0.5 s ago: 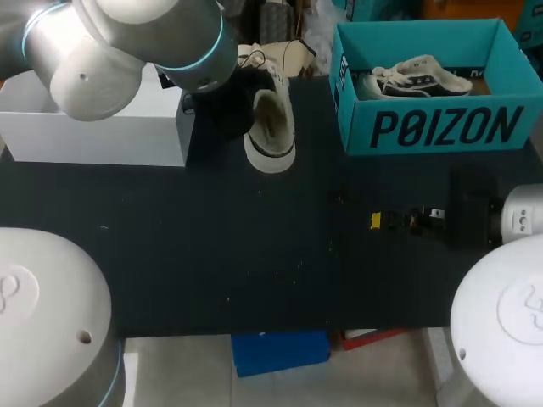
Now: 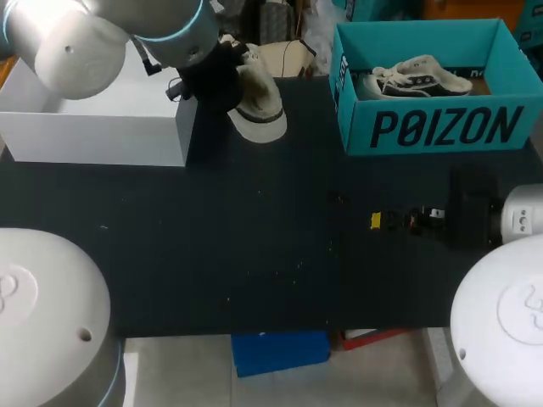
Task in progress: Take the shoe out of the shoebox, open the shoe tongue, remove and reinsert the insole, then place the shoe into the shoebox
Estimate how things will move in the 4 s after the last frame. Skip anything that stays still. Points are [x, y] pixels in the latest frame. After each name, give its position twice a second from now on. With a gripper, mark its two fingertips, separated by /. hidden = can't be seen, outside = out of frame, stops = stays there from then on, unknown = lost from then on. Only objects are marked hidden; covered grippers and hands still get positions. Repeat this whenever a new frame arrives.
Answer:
black and white sneaker: [248, 89] [177, 83] [106, 77] [74, 72] [65, 69] [70, 73] [83, 86] [94, 99] [101, 111]
robot's left gripper: [227, 98]/[226, 98] [160, 95]/[159, 96] [95, 85]/[94, 86] [80, 75]/[80, 76] [67, 74]/[66, 76] [76, 81]/[76, 83] [89, 96]/[88, 97] [99, 110]/[99, 111] [106, 102]/[103, 111]

